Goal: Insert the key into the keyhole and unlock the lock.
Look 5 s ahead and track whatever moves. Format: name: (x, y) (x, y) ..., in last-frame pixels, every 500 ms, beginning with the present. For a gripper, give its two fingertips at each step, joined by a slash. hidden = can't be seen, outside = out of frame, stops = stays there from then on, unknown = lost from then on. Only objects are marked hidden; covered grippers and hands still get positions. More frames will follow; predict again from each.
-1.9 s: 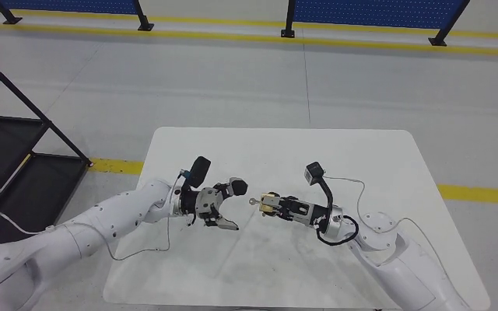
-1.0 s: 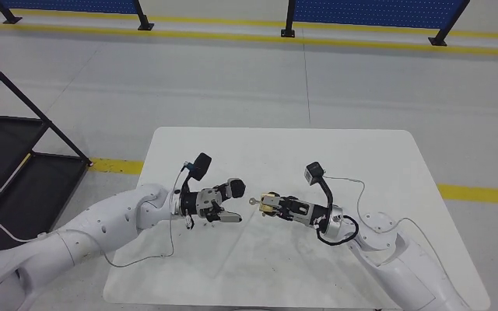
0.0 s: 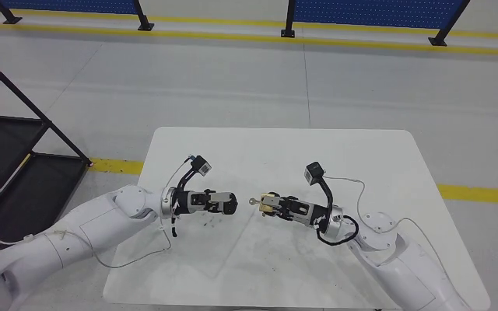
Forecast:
left gripper: (234, 197)/(237, 204) (240, 198)/(243, 206) (247, 199)/(247, 204) (252, 200)/(250, 203) (255, 201)/(252, 203) (256, 201)/(253, 202) (258, 200)/(254, 201) stops

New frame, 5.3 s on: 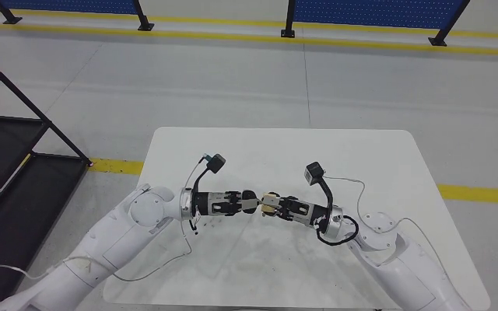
left gripper: (259, 203)/(257, 201) (259, 203)/(258, 201) (259, 204)/(258, 201) (260, 204)/(258, 201) (260, 203)/(258, 201) (260, 203)/(259, 201) (260, 205)/(259, 203) (261, 206)/(260, 204) (261, 208)/(258, 201) (261, 210)/(256, 197) (248, 209)/(239, 187)

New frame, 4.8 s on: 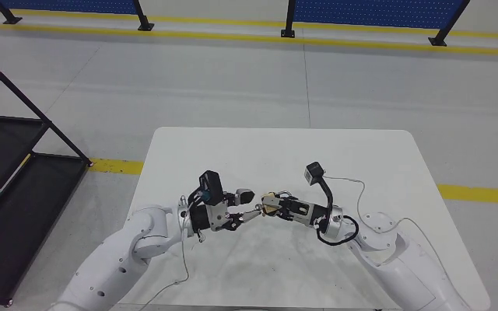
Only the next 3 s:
brass padlock: (275, 204) (275, 204) (276, 206) (275, 211) (274, 213) (271, 219) (268, 226)
left gripper: (261, 211)/(254, 194) (230, 206)/(215, 176) (218, 204)/(199, 169) stops
right gripper: (262, 199)/(265, 205) (262, 199)/(265, 205) (264, 202)/(268, 205) (264, 211)/(270, 208) (263, 215)/(271, 209) (263, 206)/(283, 201) (261, 197)/(294, 194)

